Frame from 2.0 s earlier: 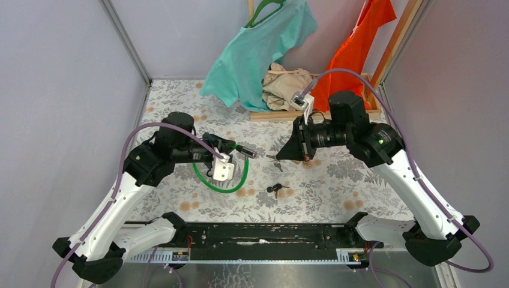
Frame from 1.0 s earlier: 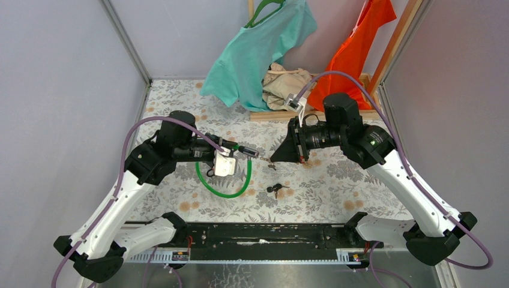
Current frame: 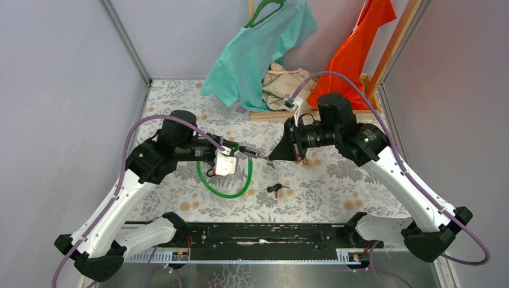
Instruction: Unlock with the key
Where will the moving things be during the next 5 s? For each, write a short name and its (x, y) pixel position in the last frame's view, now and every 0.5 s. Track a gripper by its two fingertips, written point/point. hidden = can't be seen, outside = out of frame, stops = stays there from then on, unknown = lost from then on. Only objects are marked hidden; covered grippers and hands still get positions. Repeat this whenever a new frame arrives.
green cable lock: (226, 170) (226, 170) (226, 170) (226, 170) (224, 170) (225, 164) (232, 148) (238, 138) (243, 145) (246, 143) (254, 166)
small silver keys: (268, 161) (267, 161) (268, 160) (267, 159) (263, 159) (261, 153) (266, 137) (269, 125) (271, 118) (264, 99) (260, 125)
robot's left gripper: (239, 146)/(239, 148) (240, 146)/(239, 149) (240, 147)/(239, 150) (240, 147)/(240, 150) (240, 147)/(239, 150) (235, 147)/(235, 149) (238, 131)/(238, 134) (243, 111)/(244, 114) (247, 118)/(247, 121) (237, 108)/(239, 110) (237, 140)/(238, 142)
robot's right gripper: (269, 156)/(269, 156) (270, 155)/(270, 155) (270, 155)/(270, 155) (269, 154)/(269, 154) (263, 153)/(263, 153) (258, 154)/(258, 154) (261, 146)/(261, 146) (271, 147)/(277, 136) (263, 137)/(264, 135) (271, 151)/(271, 150) (284, 172)/(284, 172)

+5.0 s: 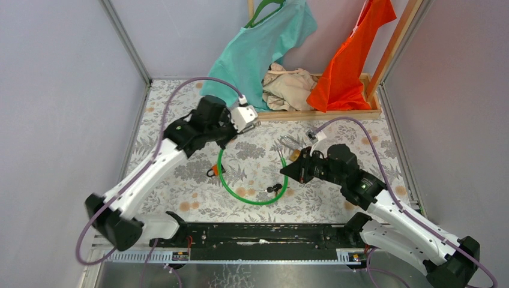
green cable lock: (254, 165) (264, 178) (268, 182) stops
small silver keys: (259, 124) (266, 141) stops
robot's left gripper: (236, 135)/(237, 137) (246, 156)/(247, 157) (248, 155)/(249, 157) (237, 134)/(249, 146) (224, 123)/(241, 137) (208, 114)/(227, 127) (207, 113)/(226, 125) (209, 114)/(227, 127) (209, 114)/(227, 128) (209, 114)/(227, 127) (221, 130)/(234, 145)
robot's right gripper: (282, 169)/(282, 169) (300, 181)/(301, 181) (297, 176)/(318, 177) (276, 182)/(297, 178) (272, 191)/(283, 187) (271, 190)/(279, 186) (271, 190)/(283, 184) (266, 195)/(281, 180) (271, 191)/(280, 182) (273, 192)/(275, 189) (272, 188)/(272, 188)

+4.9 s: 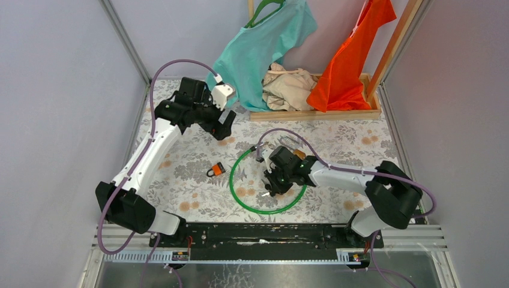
black-headed keys: (270, 190) (271, 193) (271, 192) (271, 192) hidden (271, 192) (272, 187) (256, 172) (248, 171) stops
robot's left gripper: (214, 118)/(230, 133) (232, 148)/(238, 164) (227, 132)/(235, 151) (227, 134)/(235, 151) (227, 132)/(235, 150) (227, 132)/(235, 150) (229, 140)/(235, 158) (245, 165)/(239, 182) (249, 167)/(240, 185) (249, 173)/(242, 185) (248, 175)/(243, 183)
robot's right gripper: (274, 191)/(274, 190) (266, 190)/(276, 179) (268, 182)/(286, 172) (269, 198)/(280, 190) (267, 198)/(275, 192) (272, 196)/(275, 193) (271, 186)/(274, 183) (261, 175)/(265, 171) (248, 168)/(252, 164) stops

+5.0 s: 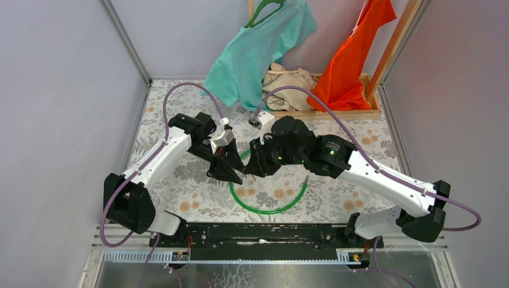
black-headed keys: (246, 173) (245, 172) (245, 170) (242, 161) (238, 159) (239, 157) (239, 159) (244, 161) (252, 164) (258, 166) (257, 167)
robot's left gripper: (248, 174)/(243, 183) (247, 178)/(245, 181) (246, 177)/(246, 178) (240, 166)/(240, 166) (237, 147)/(237, 147) (245, 144)/(245, 144) (243, 142)/(243, 142) (242, 140)/(241, 141) (238, 126)/(236, 154) (245, 157)/(246, 184) (249, 150)/(249, 160)
robot's right gripper: (246, 170)/(250, 167) (245, 168)/(249, 165) (245, 169)/(249, 166) (250, 174)/(262, 164) (250, 167)/(262, 156) (245, 156)/(253, 148) (238, 153)/(240, 149) (240, 151)/(240, 151) (255, 159)/(255, 159) (258, 167)/(258, 167) (259, 169)/(259, 169)

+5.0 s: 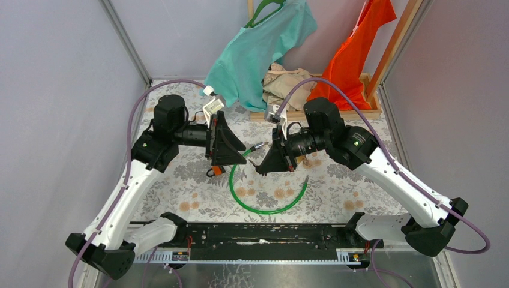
black-headed keys: (257, 167) (255, 164) (254, 162) (253, 160) (254, 156) (255, 157) (255, 157) (259, 162) (264, 167) (266, 168) (268, 168)
robot's left gripper: (248, 149)/(249, 160) (249, 149)/(250, 156) (248, 151)/(249, 156) (249, 154)/(249, 154) (250, 149)/(250, 149) (250, 146)/(250, 146) (250, 145)/(250, 145) (246, 142)/(248, 150) (224, 149)/(231, 166) (213, 166)/(220, 181) (216, 164)/(221, 172)
robot's right gripper: (259, 169)/(259, 169) (254, 166)/(254, 166) (252, 161)/(252, 161) (249, 164)/(252, 156) (256, 156)/(260, 144) (253, 148)/(254, 143) (253, 148)/(253, 148) (256, 149)/(256, 149) (264, 162)/(264, 162) (270, 167)/(270, 167) (272, 166)/(272, 166)

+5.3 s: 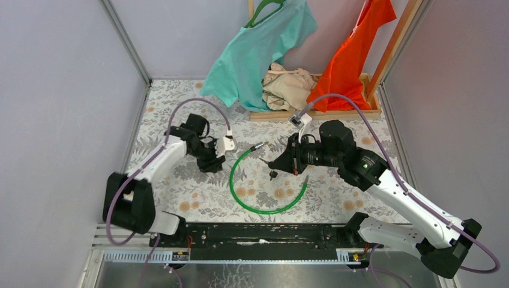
black-headed keys: (270, 169) (267, 174) (257, 180) (246, 174) (239, 166) (240, 167) (239, 168) (238, 164) (237, 162) (234, 159) (231, 158)
orange padlock: hidden (216, 175) (219, 169) (219, 161) (220, 154) (219, 153) (219, 153) (219, 152) (219, 151) (217, 149) (216, 148)
robot's left gripper: (216, 162)/(217, 171) (222, 167)/(220, 179) (226, 162)/(224, 173) (227, 153)/(224, 162) (226, 148)/(224, 157) (226, 148)/(224, 157) (226, 147)/(224, 156) (226, 146)/(224, 155) (225, 145)/(223, 154) (223, 143)/(222, 152) (221, 140)/(220, 149)
robot's right gripper: (272, 164)/(272, 164) (268, 167)/(268, 167) (255, 177)/(255, 177) (243, 165)/(243, 165) (239, 162)/(239, 162) (238, 162)/(238, 162) (237, 162)/(237, 162) (237, 158)/(237, 158) (236, 158)/(236, 158) (231, 154)/(231, 154) (226, 151)/(226, 151)

